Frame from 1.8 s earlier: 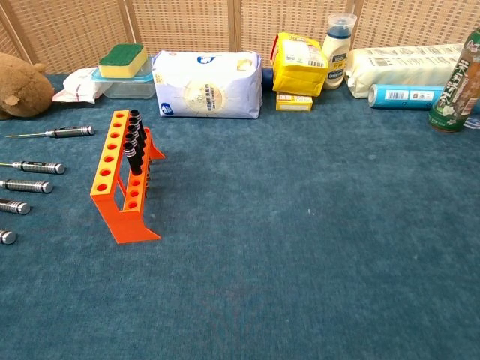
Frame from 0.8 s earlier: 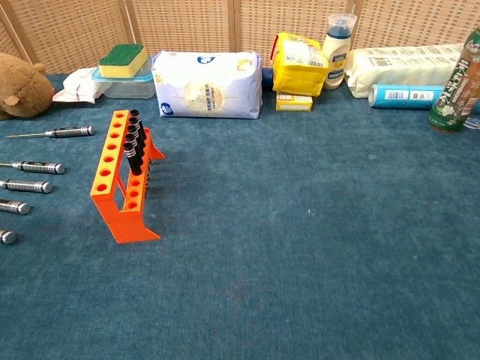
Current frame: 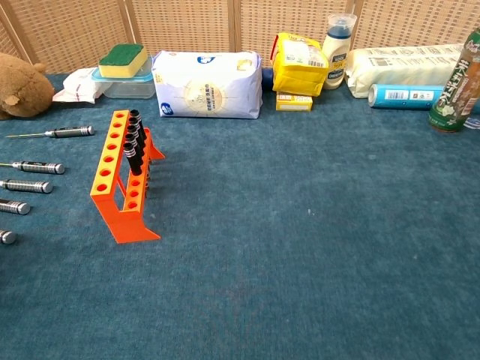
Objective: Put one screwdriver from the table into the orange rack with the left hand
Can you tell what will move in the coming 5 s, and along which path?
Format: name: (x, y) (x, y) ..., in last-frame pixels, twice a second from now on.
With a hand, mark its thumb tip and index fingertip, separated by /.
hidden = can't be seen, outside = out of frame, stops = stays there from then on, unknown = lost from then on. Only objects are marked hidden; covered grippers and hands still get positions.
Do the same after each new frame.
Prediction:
black-handled screwdriver: hidden hidden hidden hidden hidden hidden hidden hidden (1, 193) (1, 134) (1, 118)

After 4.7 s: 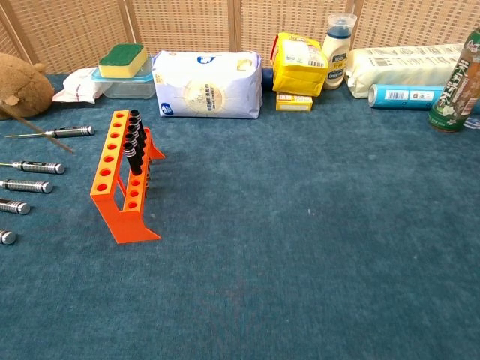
black-handled screwdriver: (1, 108) (1, 125) (3, 104) (16, 103) (25, 113) (27, 116) (27, 114) (32, 117) (36, 123) (44, 128) (62, 137)
five-fingered robot hand: outside outside outside outside outside (1, 63)/(0, 78) (0, 58)/(0, 74) (2, 63)/(0, 79) (7, 71)/(0, 85) (19, 79)/(1, 93) (48, 97)/(34, 110)

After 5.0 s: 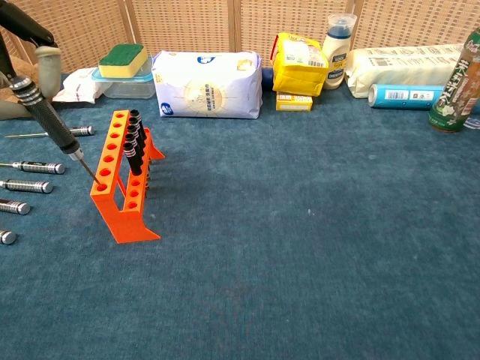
black-handled screwdriver: (62, 137) (70, 143) (77, 150) (84, 158) (89, 163) (91, 166) (92, 168) (92, 170) (91, 177) stops
five-fingered robot hand: (48, 97)/(34, 110) (60, 105)/(45, 119) (70, 115)/(54, 128) (78, 125)/(61, 137) (84, 131)/(68, 142) (88, 134)/(71, 145) (90, 136)/(71, 147) (94, 133)/(71, 145) (99, 117)/(67, 134) (123, 78)/(56, 146) (139, 68)/(50, 165)

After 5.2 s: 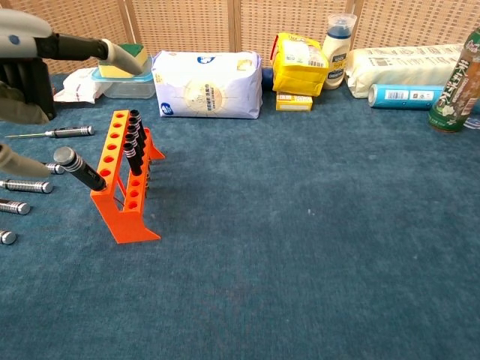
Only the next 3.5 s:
five-fingered robot hand: (142, 72)/(49, 172) (146, 71)/(67, 168) (138, 66)/(61, 161) (145, 66)/(62, 166) (151, 60)/(74, 158) (143, 49)/(70, 147) (131, 17)/(64, 122) (100, 0)/(39, 110)

